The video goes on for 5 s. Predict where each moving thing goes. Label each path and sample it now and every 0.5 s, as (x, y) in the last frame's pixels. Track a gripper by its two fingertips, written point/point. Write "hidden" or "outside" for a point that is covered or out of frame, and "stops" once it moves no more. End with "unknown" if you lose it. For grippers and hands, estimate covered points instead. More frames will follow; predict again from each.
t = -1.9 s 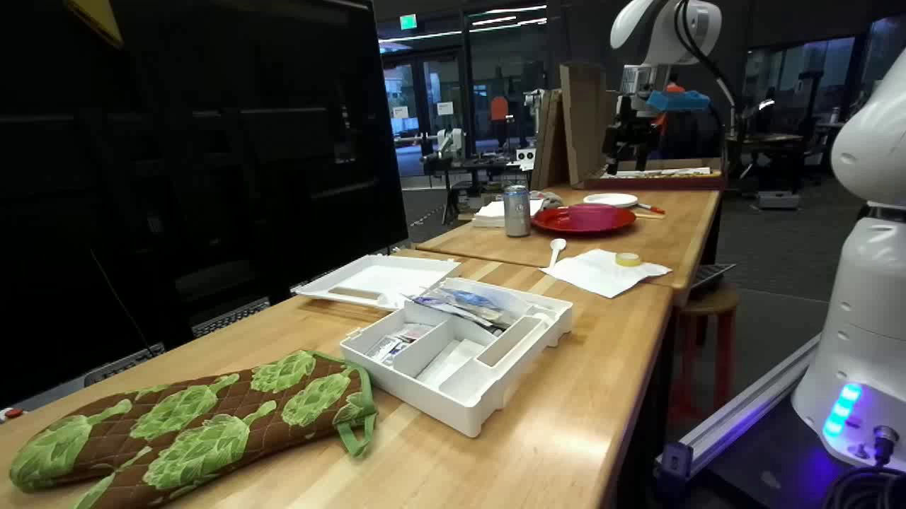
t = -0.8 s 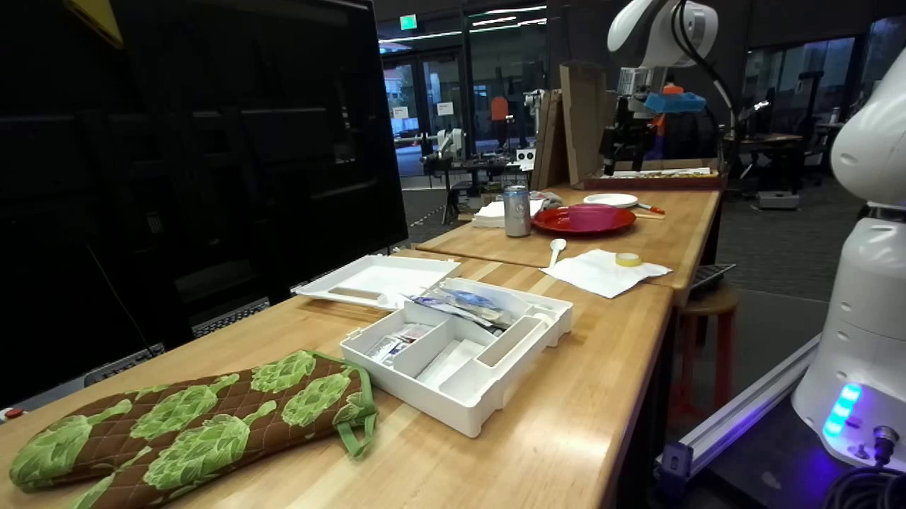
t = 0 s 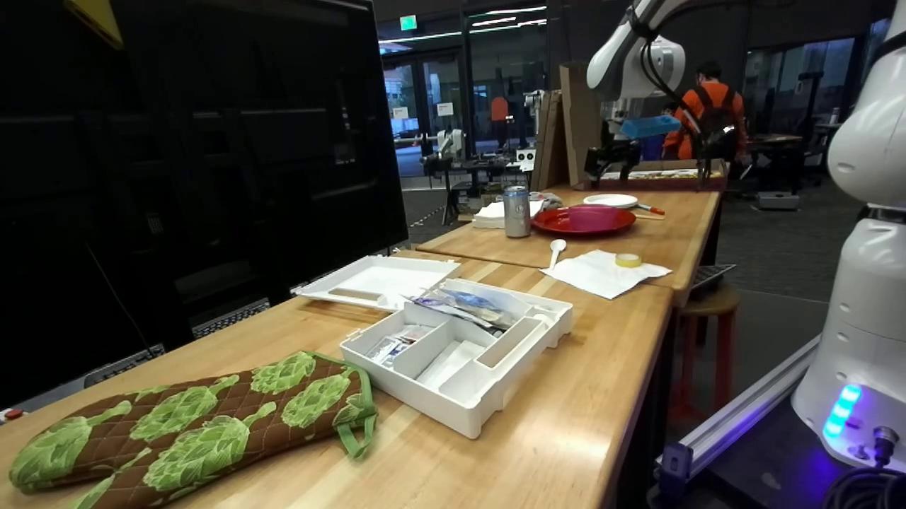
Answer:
pink plastic bowl: (593, 218) (593, 218) (594, 217) (598, 215) (602, 212) (612, 197) (629, 168) (637, 168) (642, 181) (652, 190) (661, 198)
gripper: (621, 184)/(595, 190) (622, 198)/(596, 204) (627, 209)/(605, 213) (625, 213)/(617, 214) (621, 209)/(621, 209) (624, 190)/(623, 190) (648, 156)/(647, 156) (661, 162)/(660, 162) (661, 176)/(660, 176) (675, 183)/(674, 183) (688, 188)/(684, 187)

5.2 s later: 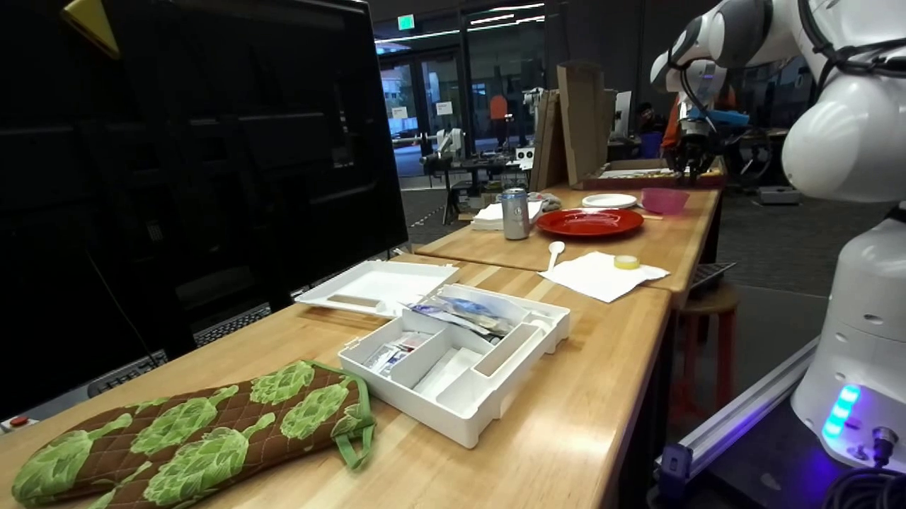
gripper: (692, 186)/(681, 185) (693, 176)/(668, 172) (691, 137)/(666, 135) (666, 133)/(649, 137) (623, 158)/(617, 167) (614, 189)/(613, 192) (609, 202)/(609, 203) (601, 213)/(601, 213) (591, 217)/(591, 218) (601, 218)/(601, 219) (610, 217)/(610, 217)

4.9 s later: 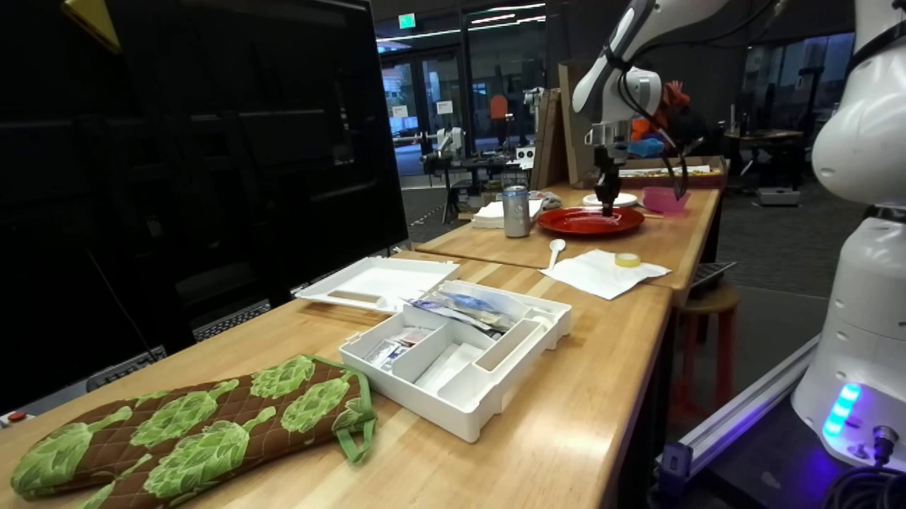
red plate: (590, 222) (590, 222) (603, 221) (618, 219) (628, 218) stops
gripper: (608, 217)/(608, 217) (617, 220)/(617, 220) (632, 221)/(632, 221) (647, 220)/(647, 220) (658, 220)/(658, 220) (659, 219)/(658, 219) (649, 210)/(649, 210) (632, 194)/(632, 194) (618, 203)/(618, 204) (616, 210)/(616, 210) (602, 194)/(612, 202)

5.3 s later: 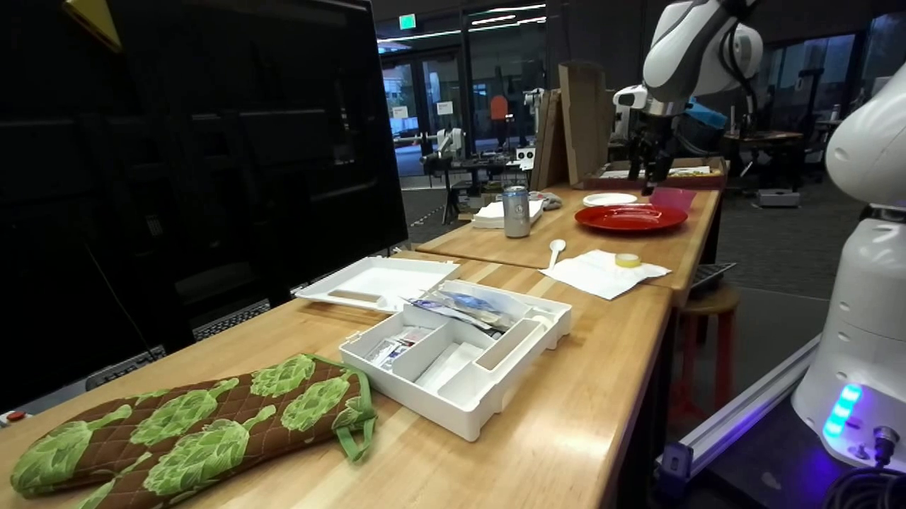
gripper: (632, 181)/(645, 195) (664, 185)/(669, 199) (646, 185)/(653, 200) (617, 194)/(637, 210) (606, 210)/(637, 226) (600, 206)/(631, 223) (587, 213)/(621, 229) (561, 233)/(603, 243) (541, 238)/(585, 242) (515, 239)/(559, 240) (512, 243)/(555, 244)

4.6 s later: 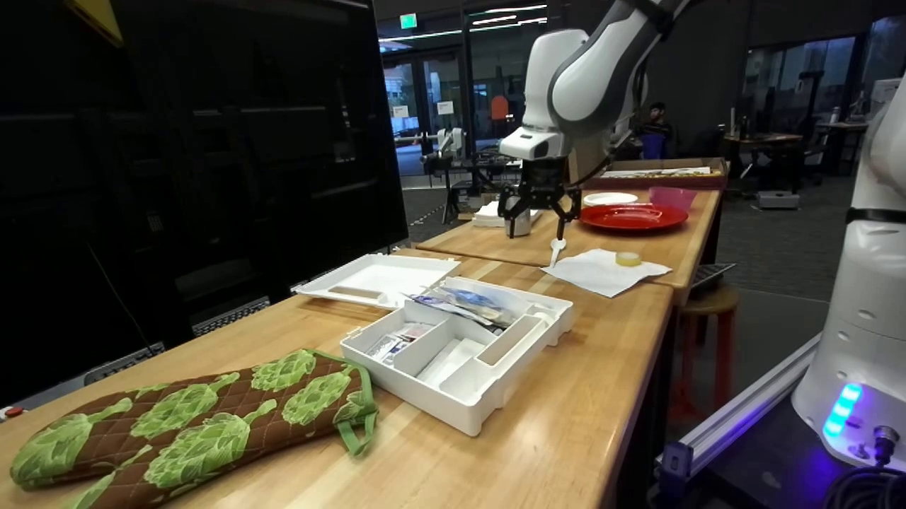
white plastic spoon: (555, 252) (555, 252) (555, 252) (552, 251) (548, 250) (550, 245) (557, 234) (563, 223) (578, 213) (593, 203) (601, 196)
white paper napkin: (604, 271) (604, 271) (604, 271) (594, 269) (584, 269) stops
yellowish tape roll: (627, 259) (627, 259) (627, 259) (615, 258) (606, 257) stops
gripper: (513, 239)/(556, 240) (514, 245)/(556, 245) (526, 254)/(568, 253) (532, 257)/(564, 257) (542, 257)/(548, 257) (542, 256)/(548, 257) (546, 254)/(552, 254) (556, 235)/(562, 235) (576, 215)/(581, 216) (602, 207)/(607, 209) (594, 200)/(598, 202)

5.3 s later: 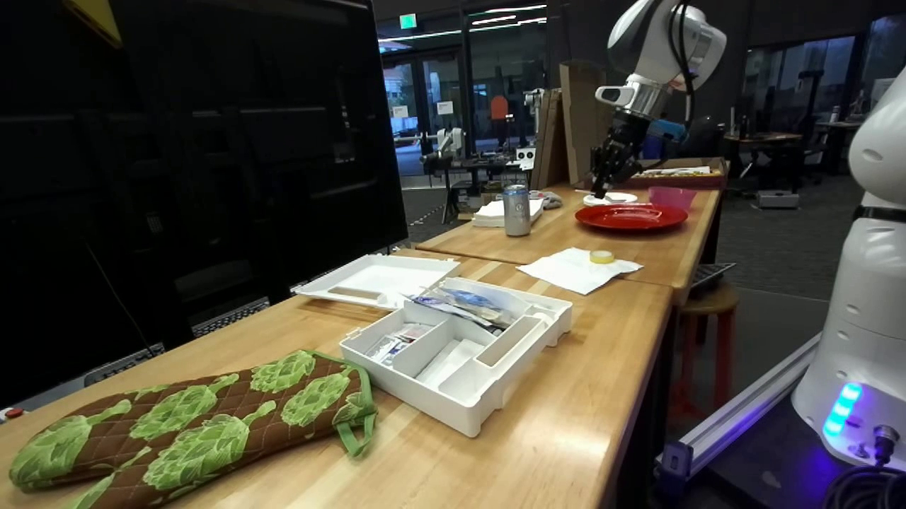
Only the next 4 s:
white plastic spoon: (597, 195) (597, 192) (586, 197) (582, 208) (583, 218) (592, 219) stops
gripper: (593, 198)/(597, 200) (589, 193)/(592, 195) (579, 196)/(581, 198) (573, 208)/(575, 210) (572, 216)/(574, 218) (569, 212)/(574, 217) (558, 199)/(572, 213) (549, 204)/(581, 219) (565, 211)/(608, 218)

